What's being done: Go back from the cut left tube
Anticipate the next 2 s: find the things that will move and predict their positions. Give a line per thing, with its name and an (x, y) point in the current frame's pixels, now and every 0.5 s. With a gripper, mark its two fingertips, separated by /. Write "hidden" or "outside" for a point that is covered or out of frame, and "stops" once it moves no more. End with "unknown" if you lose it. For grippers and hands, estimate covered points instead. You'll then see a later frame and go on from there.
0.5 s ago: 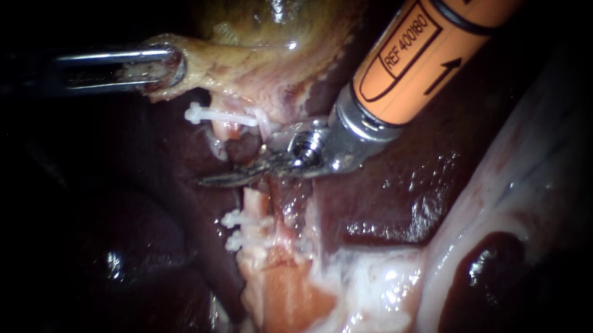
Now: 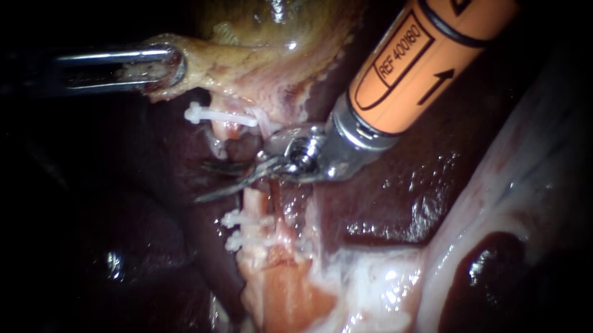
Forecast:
left gripper: (183, 63)/(180, 74) (183, 63)/(180, 74) (191, 67)/(187, 79) (200, 73)/(196, 84) (206, 76)/(202, 88)
right gripper: (201, 165)/(194, 201) (234, 185)/(235, 232) (294, 178)/(300, 230) (362, 165)/(369, 219) (402, 157)/(411, 212)

